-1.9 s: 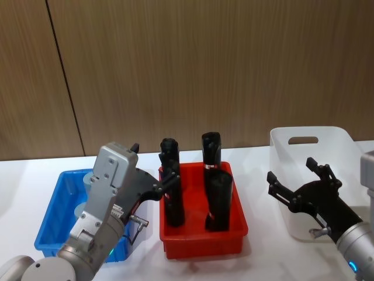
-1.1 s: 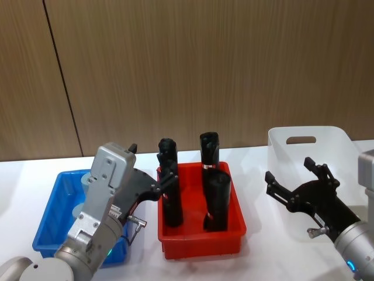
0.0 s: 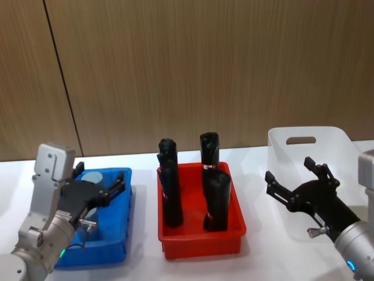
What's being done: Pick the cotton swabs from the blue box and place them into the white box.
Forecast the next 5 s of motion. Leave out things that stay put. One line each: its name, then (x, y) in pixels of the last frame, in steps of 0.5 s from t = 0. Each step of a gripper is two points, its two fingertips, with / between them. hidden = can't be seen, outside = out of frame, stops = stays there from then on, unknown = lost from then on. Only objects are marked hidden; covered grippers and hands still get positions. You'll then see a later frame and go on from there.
cotton swab jar with blue lid: (88, 221) (88, 221) (88, 221) (88, 221) (88, 221) (89, 220) (93, 203) (107, 190) (123, 179) (142, 178) (164, 184)
robot's left gripper: (83, 168)/(120, 178) (68, 186)/(105, 189) (65, 202)/(100, 202) (66, 209)/(101, 209) (74, 213)/(102, 212) (77, 212)/(99, 211) (80, 192)/(103, 195) (93, 171)/(116, 177) (111, 161)/(132, 171) (133, 161)/(151, 174) (159, 166)/(173, 183)

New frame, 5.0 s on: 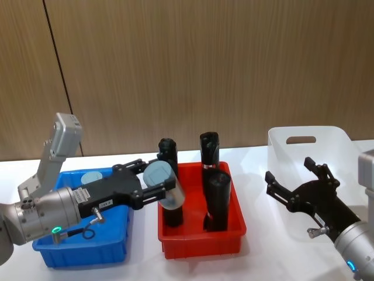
cotton swab jar with blue lid: (164, 184) (172, 186) (180, 187) (180, 187) (180, 187) (181, 187) (181, 187) (181, 187) (180, 188) (179, 188) (182, 186)
robot's left gripper: (159, 166)/(173, 183) (171, 167)/(183, 186) (174, 167)/(186, 186) (175, 167)/(187, 186) (175, 167)/(187, 186) (175, 167)/(187, 186) (175, 167)/(187, 186) (175, 167)/(187, 186) (175, 167)/(187, 186) (175, 167)/(187, 186) (173, 165)/(189, 189)
robot's right gripper: (269, 173)/(306, 159) (269, 173)/(306, 159) (264, 176)/(300, 160) (246, 188)/(278, 167) (222, 204)/(248, 176) (196, 214)/(219, 182) (186, 214)/(207, 181) (180, 213)/(201, 180) (173, 212)/(194, 179) (170, 206)/(189, 179) (170, 203)/(185, 182)

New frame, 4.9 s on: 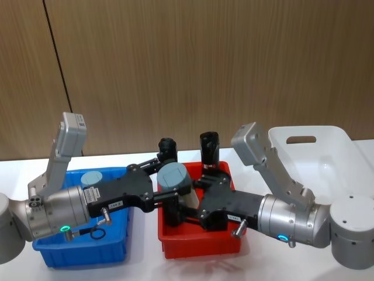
cotton swab jar with blue lid: (178, 188) (198, 178) (218, 168) (241, 167) (269, 180) (297, 192) (313, 199) (313, 198) (313, 198) (313, 198) hidden
robot's left gripper: (174, 166)/(188, 188) (172, 163)/(189, 191) (172, 163)/(189, 191) (171, 163)/(189, 191) (172, 163)/(189, 191) (171, 163)/(189, 191) (171, 163)/(189, 191) (171, 163)/(189, 191) (170, 163)/(192, 189) (165, 161)/(192, 186) (158, 158)/(189, 181)
robot's right gripper: (170, 203)/(185, 182) (171, 200)/(186, 180) (195, 187)/(211, 169) (242, 163)/(260, 149) (289, 142)/(309, 131) (310, 144)/(330, 135) (306, 152)/(335, 139) (305, 153)/(334, 140) (291, 160)/(322, 146) (279, 167)/(312, 152) (271, 172)/(307, 157)

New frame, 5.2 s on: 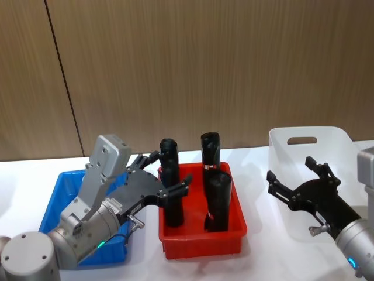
black trash bag roll: (218, 200) (218, 200) (218, 200) (218, 200) (218, 200) (218, 200) (218, 200) (218, 200) (218, 200) (218, 200) (221, 191)
robot's left gripper: (155, 157)/(187, 179) (145, 153)/(180, 173) (135, 150)/(173, 167) stops
robot's right gripper: (269, 172)/(306, 158) (269, 173)/(306, 159) (269, 173)/(306, 159) (268, 173)/(306, 160) (257, 181)/(292, 165) (238, 192)/(269, 174) (219, 199)/(247, 181) (207, 198)/(235, 180) (204, 193)/(230, 177) (208, 187)/(223, 177) (209, 175)/(224, 166)

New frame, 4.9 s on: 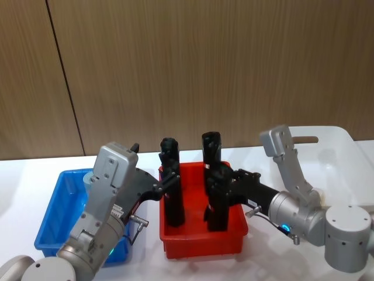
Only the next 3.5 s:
black trash bag roll: (219, 197) (228, 169) (261, 129) (300, 105) (313, 114) (311, 147) (309, 167) (305, 167)
robot's right gripper: (209, 178)/(223, 169) (220, 149)/(235, 141) (258, 110)/(275, 103) (296, 87)/(314, 81) (306, 97)/(323, 91) (300, 111)/(326, 102) (298, 113)/(331, 103) (297, 117)/(330, 106)

